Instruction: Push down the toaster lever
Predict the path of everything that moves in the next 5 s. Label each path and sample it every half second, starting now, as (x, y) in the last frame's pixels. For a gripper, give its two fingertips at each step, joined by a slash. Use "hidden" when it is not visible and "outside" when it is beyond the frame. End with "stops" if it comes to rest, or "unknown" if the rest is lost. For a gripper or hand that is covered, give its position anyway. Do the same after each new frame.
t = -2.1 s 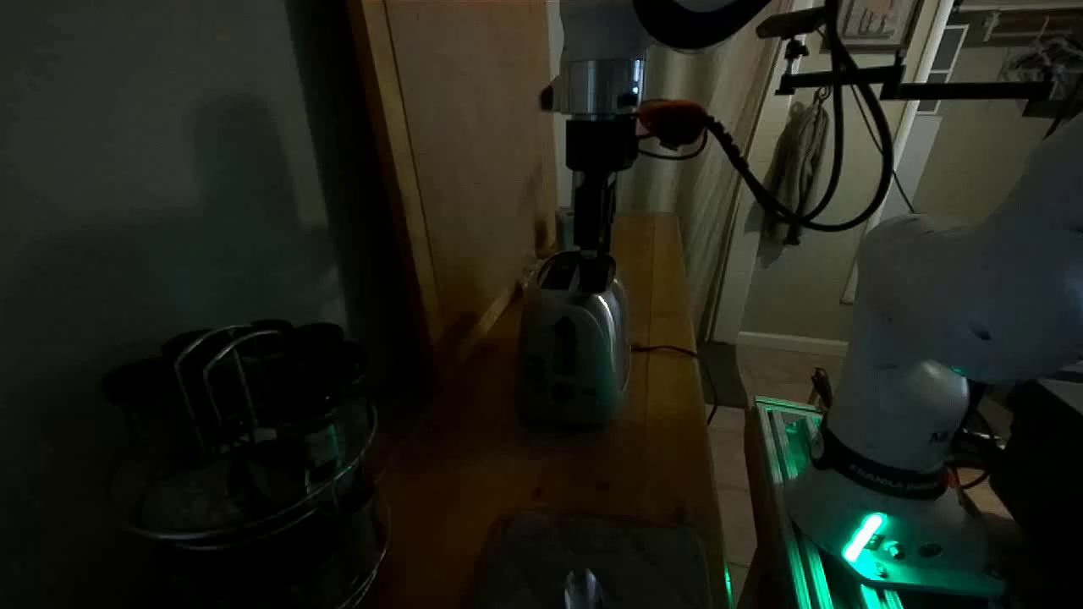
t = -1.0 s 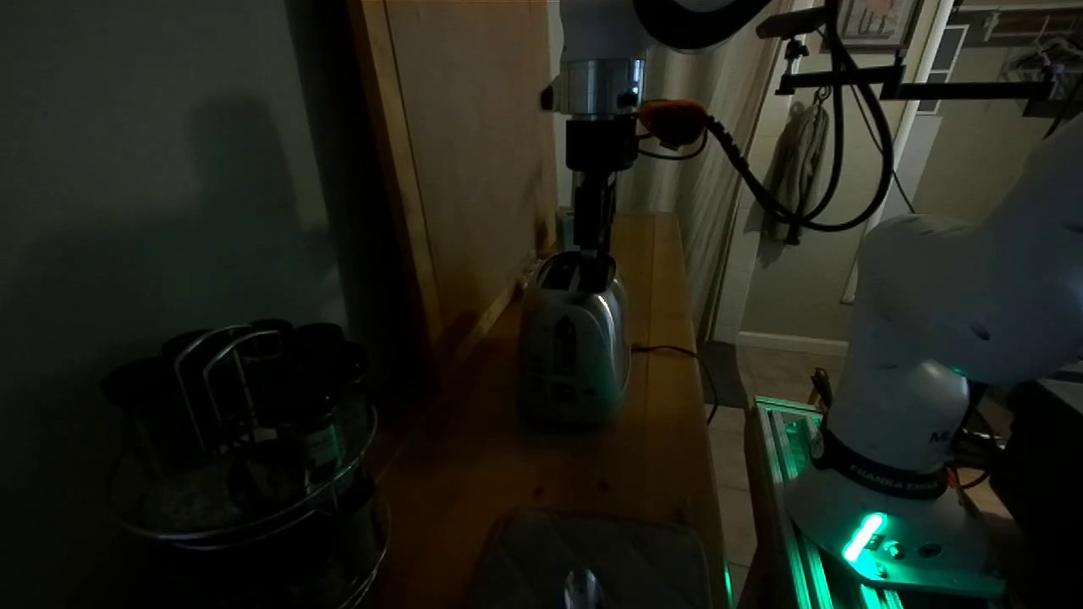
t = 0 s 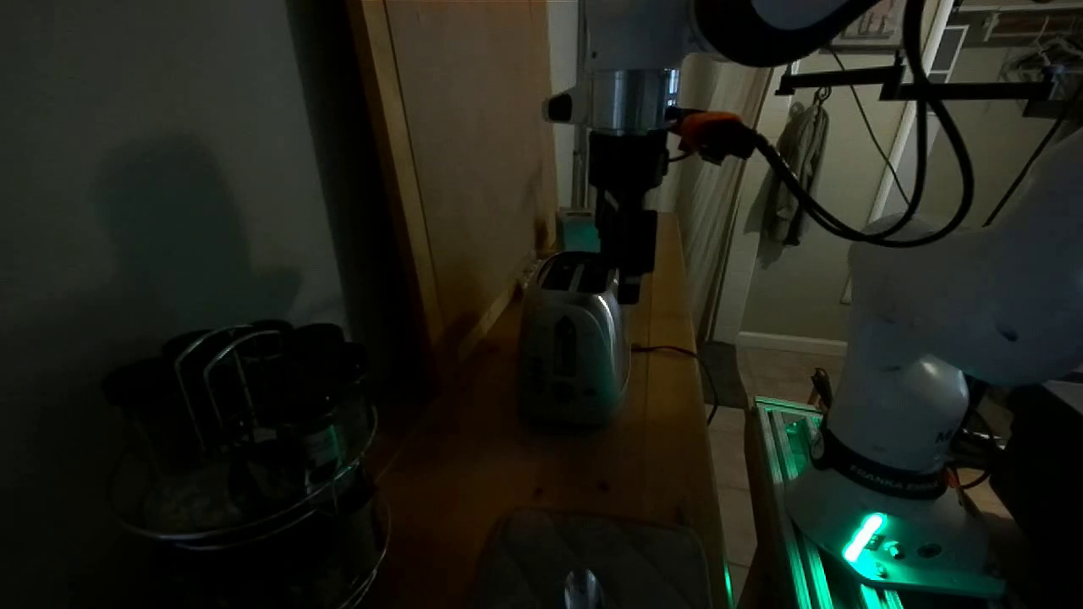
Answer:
gripper: (607, 267)/(624, 299) (616, 275)/(645, 310) (623, 299)/(681, 331) (596, 334)/(682, 364) (571, 344)/(660, 376) (559, 341)/(648, 370) (559, 341)/(648, 370) (559, 341)/(648, 370) (563, 338)/(654, 344) (572, 315)/(625, 317) (565, 314)/(576, 316)

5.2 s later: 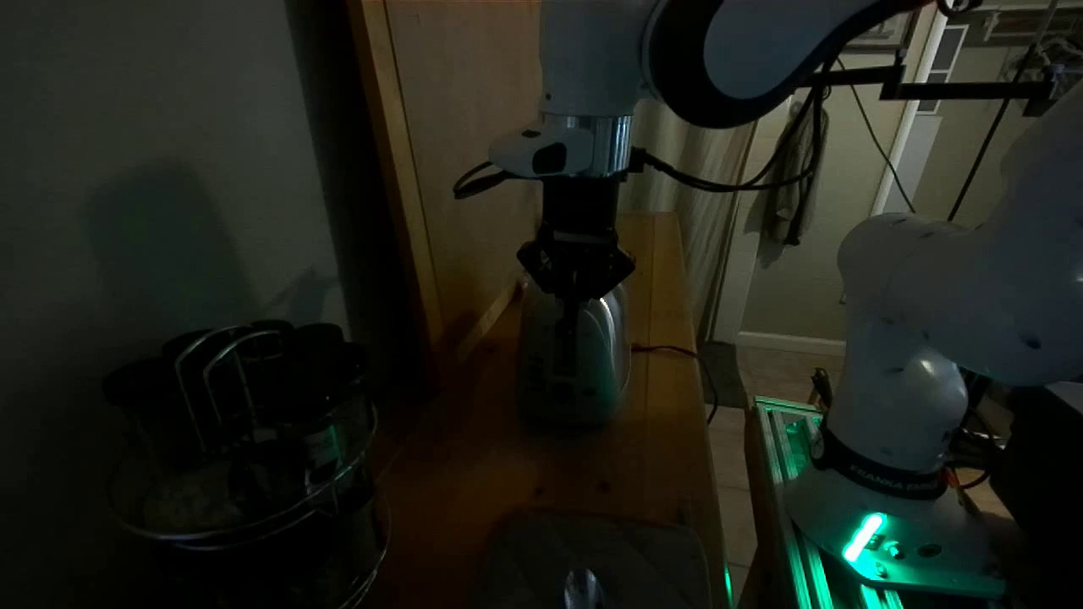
black toaster lever: (565, 330) (565, 332) (565, 342) (564, 353) (563, 363) stops
gripper: (570, 322)/(570, 322) (573, 324)/(574, 324) (571, 336)/(571, 336) (571, 339)/(571, 339) (570, 353)/(571, 353) (570, 357)/(571, 357) (570, 364)/(571, 364) (570, 366)/(571, 366) (570, 366)/(571, 366) (570, 366)/(570, 366) (562, 356)/(562, 356)

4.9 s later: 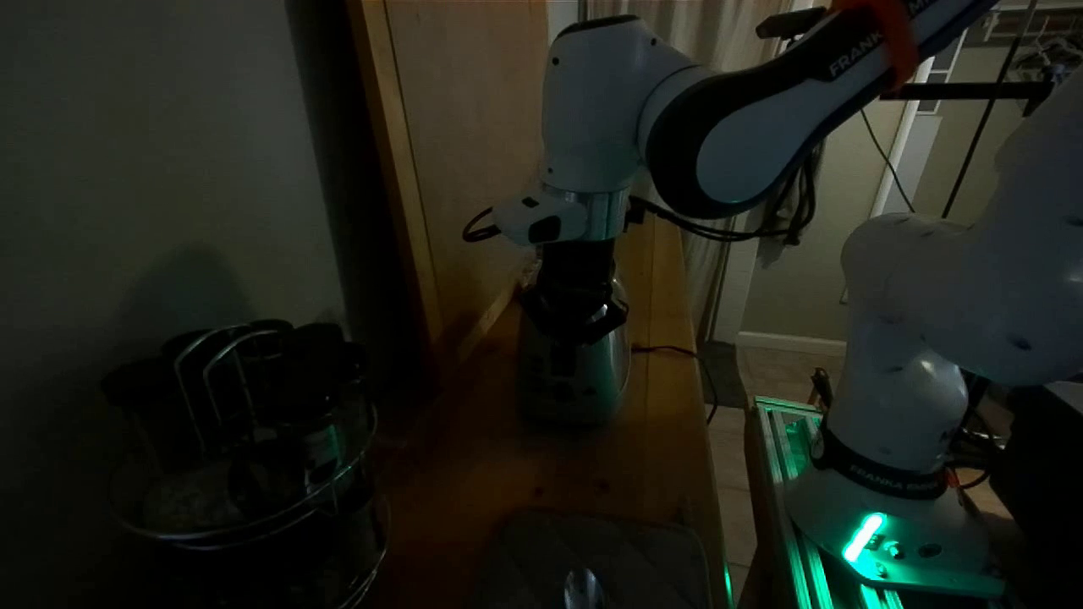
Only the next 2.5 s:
black toaster lever: (563, 369) (564, 353) (565, 336) stops
gripper: (565, 360)/(566, 360) (539, 331)/(542, 332) (515, 297)/(555, 311) (506, 245)/(564, 281) (527, 221)/(571, 261) (545, 209)/(579, 250)

